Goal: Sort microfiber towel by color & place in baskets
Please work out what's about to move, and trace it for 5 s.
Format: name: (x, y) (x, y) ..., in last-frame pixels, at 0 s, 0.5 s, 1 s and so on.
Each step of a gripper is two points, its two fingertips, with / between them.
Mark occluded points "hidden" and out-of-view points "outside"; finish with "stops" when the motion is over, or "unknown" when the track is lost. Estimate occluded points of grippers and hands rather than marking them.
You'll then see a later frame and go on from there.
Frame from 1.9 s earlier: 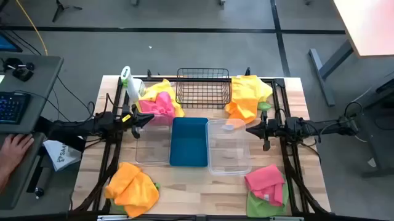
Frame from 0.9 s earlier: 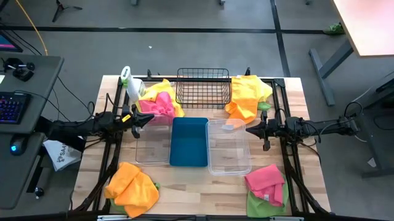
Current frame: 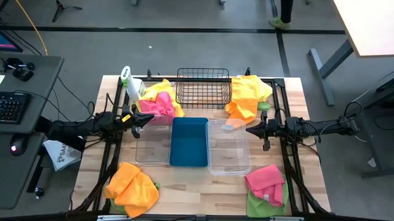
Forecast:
orange towel: (243, 100) (243, 100) (243, 100) (243, 100) (243, 100) (243, 100) (242, 100) (242, 100) (242, 100) (232, 79) (214, 79)
robot's right gripper: (245, 130)/(245, 130) (245, 130)/(245, 130) (245, 130)/(245, 130) (246, 128)/(246, 128) (268, 92)/(268, 92) (253, 85)/(253, 85) (249, 98)/(253, 98) (250, 109)/(259, 111) (244, 103)/(246, 104) (249, 58)/(249, 58) (214, 66)/(214, 66)

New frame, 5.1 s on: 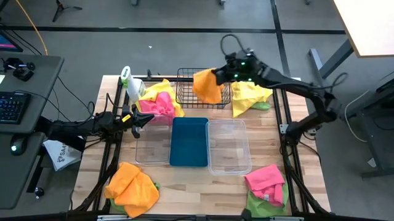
orange towel: (208, 85) (213, 90) (217, 95) (206, 97) stops
orange towel: (132, 189) (132, 189) (132, 189) (132, 189) (132, 189) (132, 189) (132, 189) (132, 189) (132, 189) (136, 186) (154, 167)
robot's left gripper: (154, 116)/(154, 116) (154, 116)/(154, 116) (154, 116)/(154, 116) (154, 116)/(154, 116) (154, 116)/(154, 116) (145, 103)/(145, 103) (157, 135)/(155, 137) (137, 179)/(136, 185) (123, 206)/(125, 212) (128, 203)/(129, 210) (132, 203)/(133, 205)
robot's right gripper: (211, 71)/(211, 71) (213, 81)/(216, 78) (216, 88)/(221, 86) (215, 96)/(222, 95) (239, 86)/(247, 82) (247, 103)/(254, 100) (239, 96)/(246, 94) (240, 99)/(247, 96) (242, 103)/(248, 98) stops

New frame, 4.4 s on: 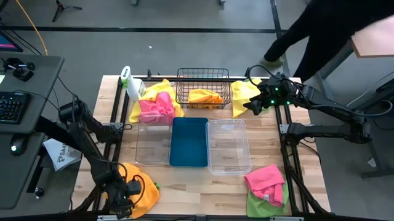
orange towel: (132, 190) (150, 171) (168, 151) (186, 131) (203, 76) (205, 91) stops
yellow towel: (249, 96) (249, 96) (249, 96) (249, 96) (249, 96) (249, 96) (249, 96) (249, 96) (249, 96) (246, 95) (234, 66)
robot's left gripper: (126, 204)/(127, 210) (132, 201)/(132, 207) (131, 200)/(131, 200) (178, 122)/(178, 122) (199, 73)/(199, 73) (205, 85)/(205, 86) (197, 86)/(202, 92) (183, 89)/(187, 94) (169, 86)/(174, 89) (175, 80)/(179, 83) (155, 65)/(156, 74)
robot's right gripper: (243, 105)/(249, 100) (244, 102)/(251, 98) (244, 100)/(252, 97) (241, 94)/(248, 92) (238, 86)/(243, 84) (238, 85)/(244, 84) (243, 79)/(250, 80) (246, 90)/(255, 93) (250, 97)/(258, 103) (251, 89)/(253, 91) (242, 68)/(242, 68)

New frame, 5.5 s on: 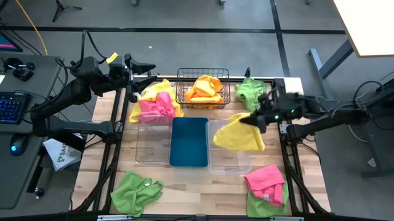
yellow towel: (239, 134) (233, 146) (233, 151) (230, 151) (227, 151) stops
yellow towel: (158, 102) (158, 102) (158, 102) (158, 102) (158, 102) (157, 100) (156, 97) (155, 94) (169, 92) (193, 90) (223, 141)
pink towel: (158, 110) (158, 110) (158, 110) (158, 110) (158, 110) (158, 108) (159, 105) stops
robot's left gripper: (156, 66)/(158, 76) (157, 67)/(158, 77) (157, 70)/(159, 80) (156, 69)/(159, 78) (156, 90)/(163, 95) (149, 89)/(155, 96) (150, 92)/(155, 98) (153, 90)/(154, 91) (144, 71)/(144, 71) (177, 71)/(177, 71) (229, 129)/(229, 129)
robot's right gripper: (239, 121)/(239, 121) (224, 146)/(224, 146) (218, 154)/(219, 149) (221, 146)/(222, 138) (216, 130)/(219, 123) (215, 126)/(217, 119) (213, 124)/(216, 117) (213, 124)/(216, 116) (210, 122)/(213, 114) (224, 98)/(227, 91) (250, 78)/(254, 71)

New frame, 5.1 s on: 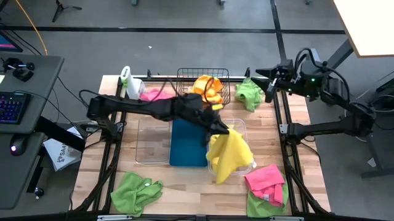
pink towel: (266, 184) (266, 184) (266, 184) (266, 184) (266, 184) (266, 184) (266, 184) (266, 184) (266, 184) (263, 185) (255, 131)
robot's left gripper: (231, 132)/(231, 132) (230, 129)/(230, 129) (231, 143)/(231, 143) (232, 145)/(232, 145) (226, 143)/(225, 150) (220, 136)/(220, 146) (196, 123)/(198, 134) (186, 120)/(189, 132) (188, 120)/(191, 132) (175, 110)/(176, 121) (157, 89)/(159, 101)
robot's right gripper: (251, 78)/(255, 72) (245, 92)/(248, 86) (243, 95)/(246, 89) (242, 95)/(245, 90) (241, 110)/(243, 104) (248, 121)/(250, 114) (261, 148)/(264, 142) (268, 174)/(273, 170) (271, 175)/(278, 171) (268, 172)/(269, 171) (263, 131)/(263, 131)

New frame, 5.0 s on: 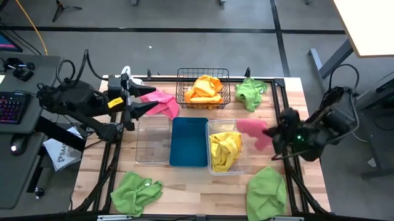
pink towel: (255, 131) (204, 130) (185, 134) (187, 141) (189, 143) (191, 142) stops
pink towel: (160, 103) (160, 103) (160, 103) (160, 103) (160, 103) (160, 103) (160, 103) (160, 103) (160, 101) (167, 95) (191, 134)
robot's left gripper: (157, 89)/(159, 101) (156, 92)/(158, 104) (156, 92)/(158, 104) (156, 92)/(158, 105) (159, 94)/(162, 106) (155, 78)/(163, 84) (159, 95)/(166, 100) (162, 99)/(167, 104) (164, 104)/(165, 105) (161, 88)/(161, 88) (187, 132)/(187, 132)
robot's right gripper: (263, 131)/(263, 131) (211, 123)/(211, 123) (191, 128)/(191, 128) (188, 137)/(189, 136) (187, 136)/(190, 129) (207, 116)/(210, 106) (217, 120)/(221, 111) (217, 119)/(222, 111) (217, 117)/(222, 109) (218, 113)/(224, 105) (228, 108)/(235, 99)

